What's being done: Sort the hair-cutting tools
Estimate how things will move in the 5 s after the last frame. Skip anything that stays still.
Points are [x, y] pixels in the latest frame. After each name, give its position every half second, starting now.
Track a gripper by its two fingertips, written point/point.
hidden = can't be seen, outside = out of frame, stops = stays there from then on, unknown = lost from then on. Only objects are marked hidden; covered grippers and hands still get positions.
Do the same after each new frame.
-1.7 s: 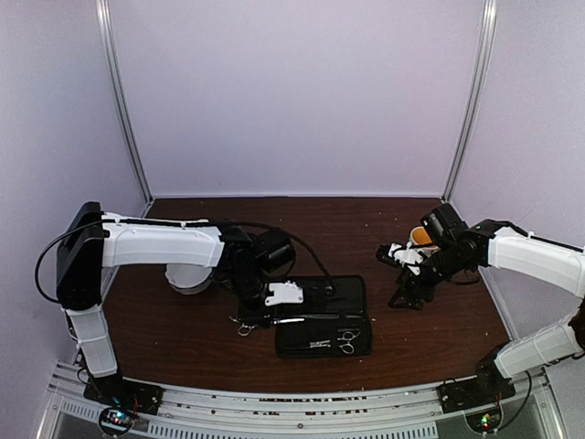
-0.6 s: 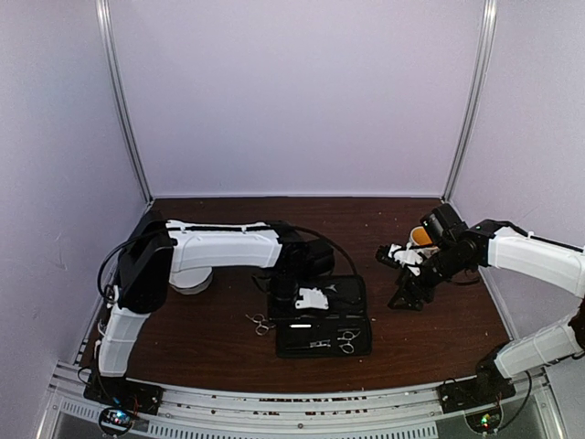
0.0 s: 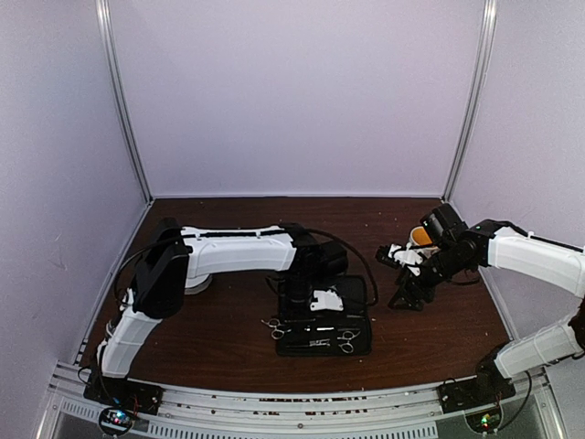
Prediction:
silver hair scissors: [292, 328] [299, 329] [305, 328] [308, 330] [308, 330] [308, 330] [308, 329] [317, 329] stops
robot's left gripper: [298, 329]/[298, 332] [306, 330]/[306, 333] [314, 323]/[314, 334] [293, 305]/[295, 320] [287, 314]/[290, 328] [292, 318]/[294, 330] [291, 320]/[293, 333] [309, 322]/[310, 336] [315, 320]/[317, 334] [293, 251]/[305, 272] [262, 254]/[285, 267]
robot's right gripper: [390, 306]/[397, 283] [390, 306]/[397, 284] [390, 307]/[397, 285] [392, 309]/[399, 286] [391, 311]/[399, 290] [392, 312]/[399, 290] [392, 312]/[399, 290] [391, 311]/[399, 290] [391, 311]/[399, 290] [376, 275]/[384, 255] [343, 274]/[348, 258]

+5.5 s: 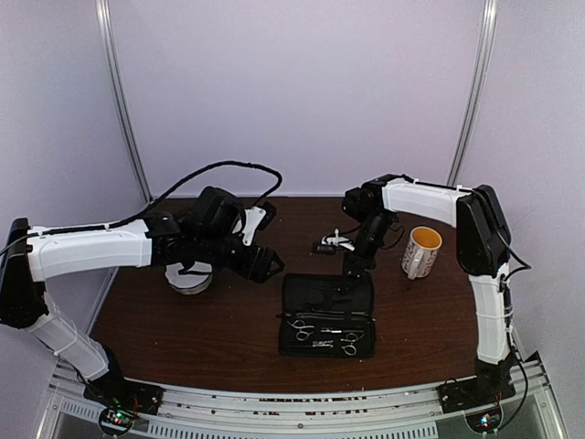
black zippered tool case: [327, 316] [325, 336] [328, 333] [330, 328] [330, 328] [330, 328] [329, 328] [326, 329] [322, 327] stops
robot's left gripper: [261, 256]/[282, 267] [238, 265]/[260, 273] [242, 287]/[259, 294] [253, 296]/[265, 309] [267, 320]/[275, 335] [268, 338]/[275, 348] [281, 340]/[285, 346] [276, 334]/[276, 334] [272, 328]/[272, 328] [266, 331]/[266, 331] [273, 347]/[273, 347]
robot's right gripper: [345, 294]/[346, 284] [358, 361]/[351, 343] [355, 362]/[352, 345] [370, 314]/[369, 295] [370, 319]/[364, 294] [349, 329]/[340, 305] [347, 335]/[338, 311] [343, 345]/[334, 322] [330, 335]/[323, 315] [314, 329]/[311, 322] [319, 339]/[314, 324]

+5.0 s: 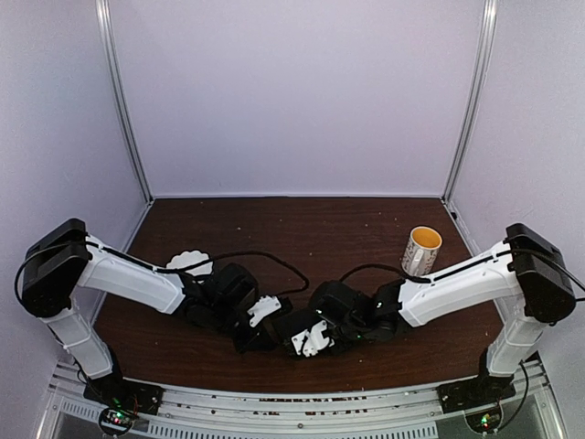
black zippered tool case: [319, 326] [320, 326] [324, 326] [326, 324] [327, 322] [321, 319] [314, 310] [310, 312] [295, 310] [286, 309] [290, 304]
robot's left gripper: [273, 347]/[273, 347] [271, 345]/[271, 345] [285, 358]/[285, 358] [293, 352]/[295, 359] [282, 313]/[287, 325] [277, 297]/[286, 307] [269, 299]/[279, 309] [286, 315]/[292, 331] [271, 322]/[277, 338] [266, 321]/[273, 337] [284, 324]/[290, 337]
robot's right gripper: [321, 340]/[314, 324] [335, 350]/[328, 332] [331, 349]/[326, 331] [341, 345]/[335, 325] [376, 328]/[374, 308] [370, 317]/[369, 301] [354, 288]/[359, 270] [348, 314]/[353, 298] [315, 313]/[319, 300] [338, 315]/[343, 298] [332, 336]/[337, 320]

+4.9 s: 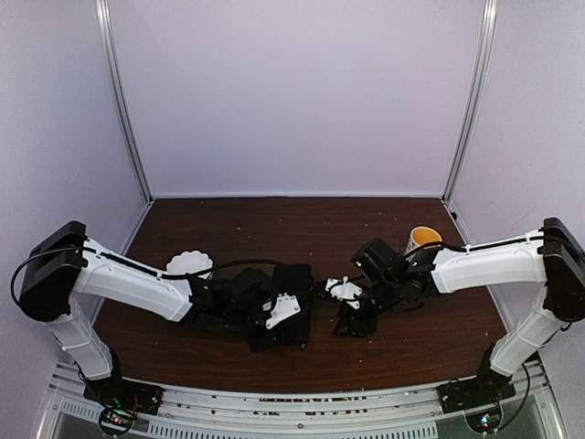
black zippered tool case: [290, 305] [293, 300] [293, 299] [293, 298] [292, 296] [293, 296] [295, 298] [295, 300] [294, 303] [296, 310] [301, 315]
robot's left gripper: [281, 325]/[287, 339] [290, 320]/[295, 331] [290, 319]/[296, 329] [289, 316]/[294, 325] [287, 317]/[292, 326] [279, 321]/[285, 338] [294, 317]/[299, 333] [303, 325]/[304, 330] [302, 330]/[302, 332] [294, 339]/[295, 341] [255, 328]/[262, 343]
robot's right gripper: [334, 334]/[339, 317] [323, 344]/[329, 329] [310, 344]/[318, 330] [310, 332]/[314, 328] [315, 328]/[316, 326] [319, 325]/[320, 323] [318, 329]/[319, 328] [318, 331]/[319, 329] [321, 309]/[321, 308] [325, 275]/[325, 275] [344, 295]/[344, 295]

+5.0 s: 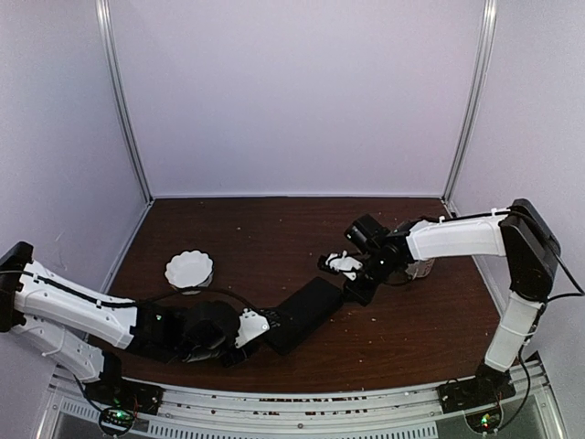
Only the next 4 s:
black zippered tool case: [301, 316] [300, 322] [291, 321] [287, 321] stops
robot's left gripper: [255, 326]/[262, 341] [293, 326]/[298, 343] [306, 328]/[309, 344] [314, 329]/[315, 340] [315, 333]/[315, 334] [314, 333]/[314, 335] [313, 331]/[313, 333] [291, 294]/[300, 325] [179, 214]/[214, 238]
robot's right gripper: [345, 300]/[345, 299] [333, 340]/[333, 340] [331, 343]/[331, 343] [331, 344]/[331, 343] [335, 339]/[335, 339] [336, 317]/[336, 316] [337, 313]/[339, 311] [362, 288]/[368, 274] [415, 226]/[444, 203]

